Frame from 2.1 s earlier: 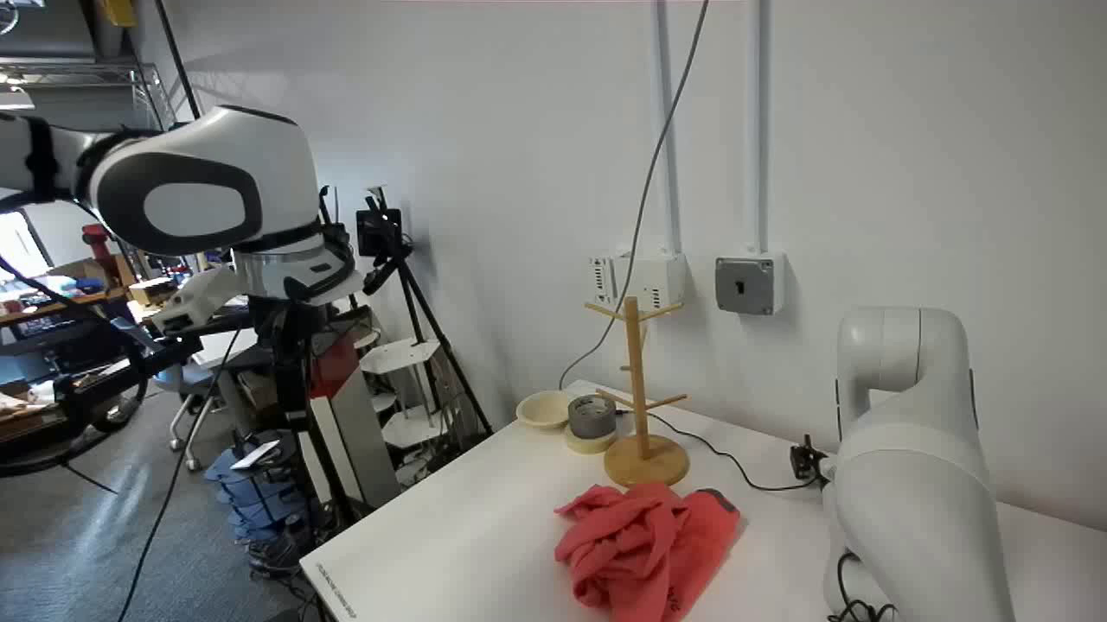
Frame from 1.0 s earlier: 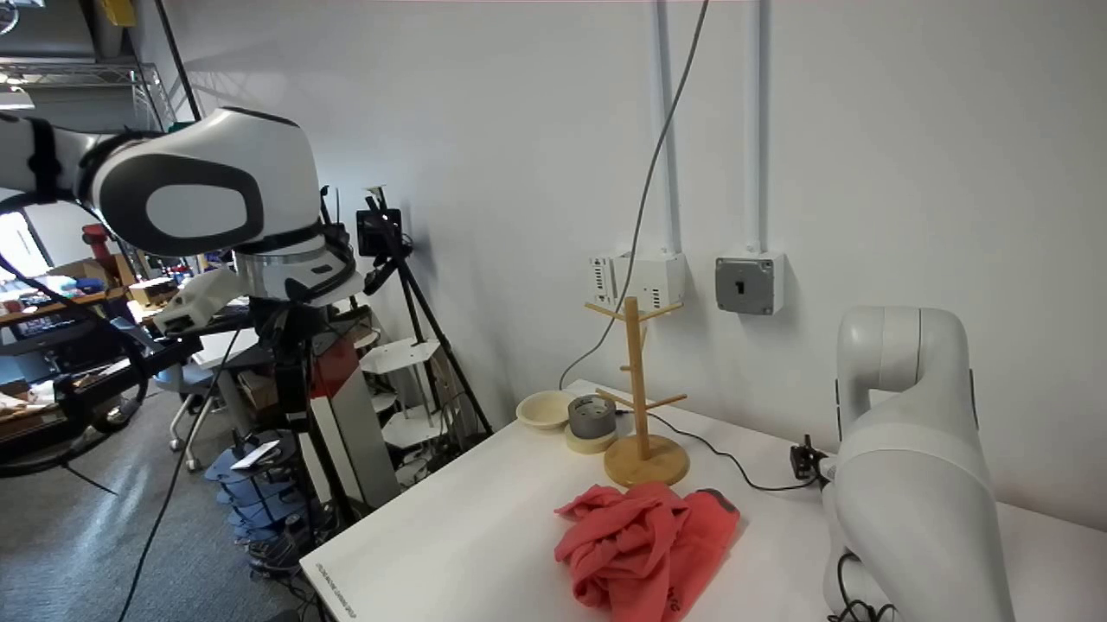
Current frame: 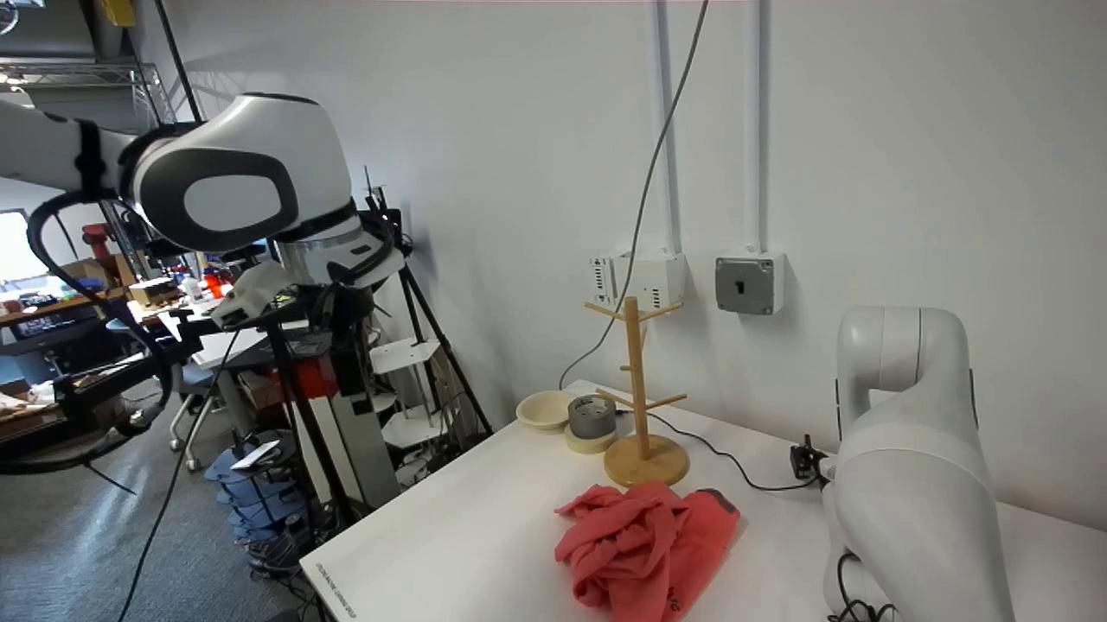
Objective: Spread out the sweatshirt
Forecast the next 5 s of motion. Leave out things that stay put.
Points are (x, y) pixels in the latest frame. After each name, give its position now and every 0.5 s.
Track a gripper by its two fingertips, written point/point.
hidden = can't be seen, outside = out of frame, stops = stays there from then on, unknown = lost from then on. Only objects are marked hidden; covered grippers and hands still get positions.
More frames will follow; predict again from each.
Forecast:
gripper: (367, 410)/(368, 374) (438, 389)/(432, 357) (493, 397)/(485, 364) (496, 395)/(488, 363) (499, 402)/(491, 370) (522, 435)/(516, 400) (548, 478)/(547, 438) (556, 491)/(556, 451) (555, 519)/(555, 479) (583, 521)/(581, 482) (596, 539)/(594, 505)

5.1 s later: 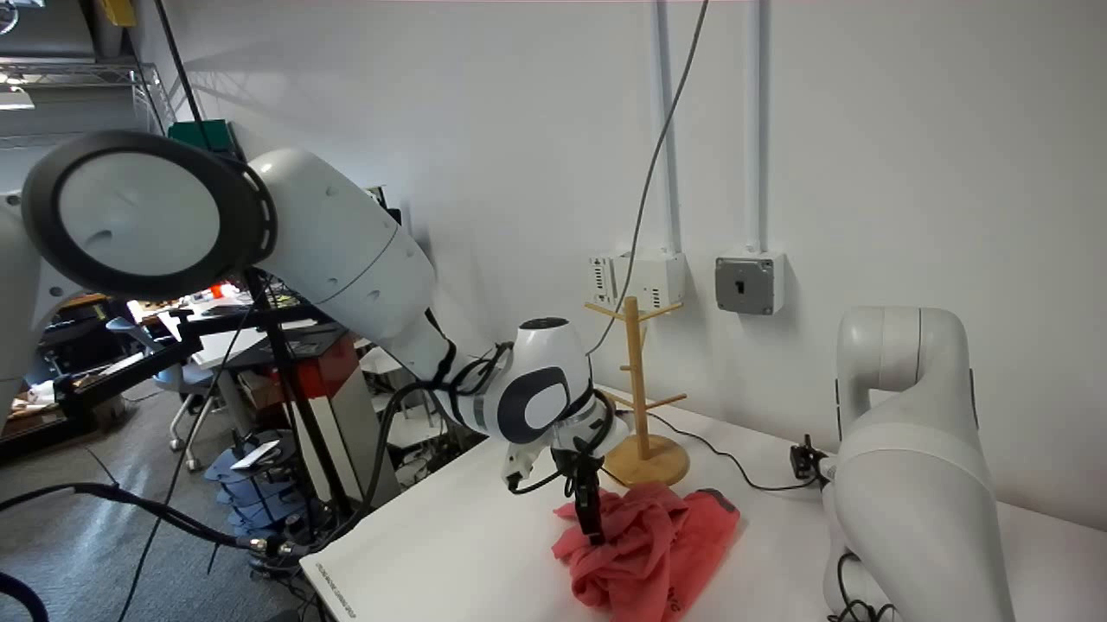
gripper: (599, 542)/(597, 513) (601, 535)/(600, 529) (590, 520)/(590, 516) (539, 541)/(539, 537) (468, 602)/(469, 598) outside outside/(444, 592) (509, 574)/(506, 532) (552, 524)/(549, 483) (577, 526)/(577, 486) (602, 523)/(600, 484)

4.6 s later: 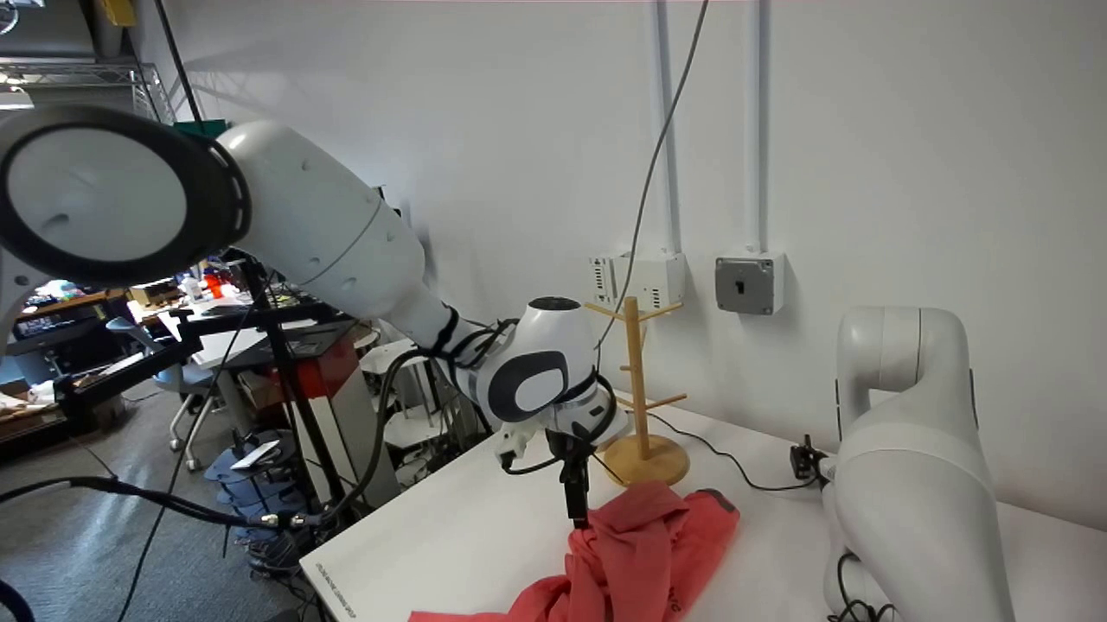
gripper: (582, 526)/(582, 487) (607, 522)/(605, 484) (622, 531)/(619, 502) (626, 524)/(625, 518) (620, 515)/(620, 513) (639, 521)/(639, 519) (658, 493)/(658, 491) (663, 450)/(659, 443) (661, 475)/(654, 445) (615, 545)/(610, 507) (617, 542)/(600, 503)

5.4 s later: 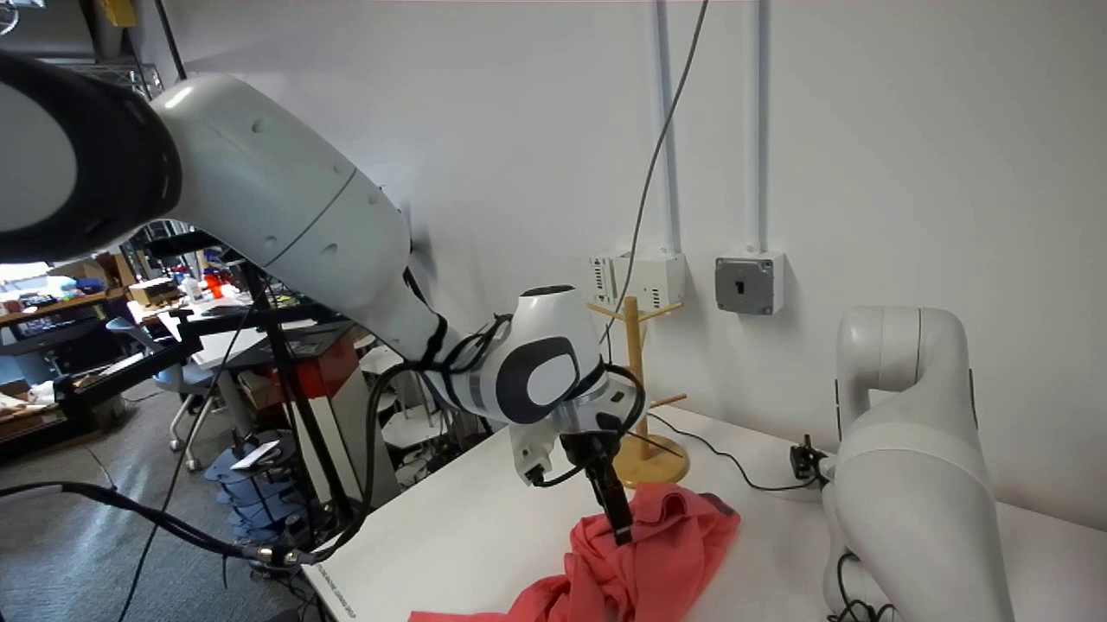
gripper: (625, 541)/(606, 503) (632, 543)/(601, 510) (648, 541)/(608, 513) (655, 551)/(613, 523) (647, 560)/(621, 544) (637, 551)/(635, 549) (649, 555)/(646, 554) (650, 554)/(647, 553) (653, 538)/(652, 538) (660, 537)/(644, 533) (664, 557)/(618, 540)

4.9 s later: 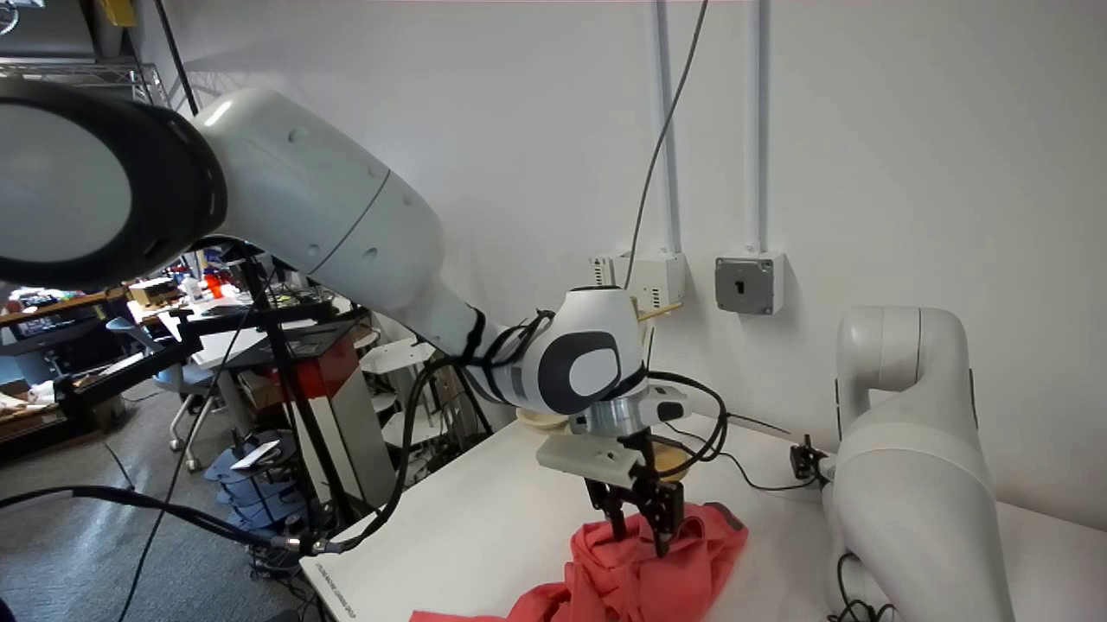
red sweatshirt: (635, 570) (635, 570) (635, 570) (635, 570) (640, 565) (650, 560) stops
gripper: (663, 554)/(625, 541) (662, 557)/(617, 540) (650, 558)/(635, 552) (647, 554)/(645, 553) (699, 507)/(697, 507) (730, 465)/(729, 465) (751, 453)/(734, 466) (720, 488)/(686, 498) (688, 531)/(649, 518) (620, 571)/(589, 536) (591, 614)/(558, 573)

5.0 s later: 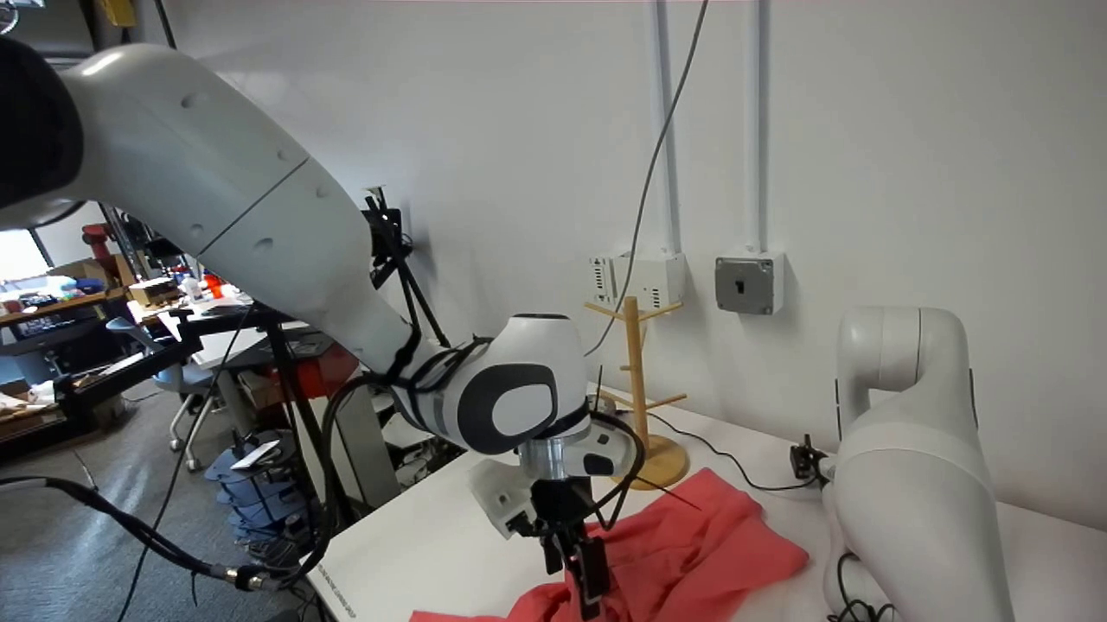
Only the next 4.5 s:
gripper: (591, 614)/(558, 573) outside/(551, 601) outside/(560, 611) outside outside (580, 551)/(578, 550) (545, 517)/(543, 516) (523, 519)/(502, 514) (532, 522)/(486, 507) (541, 552)/(502, 528)

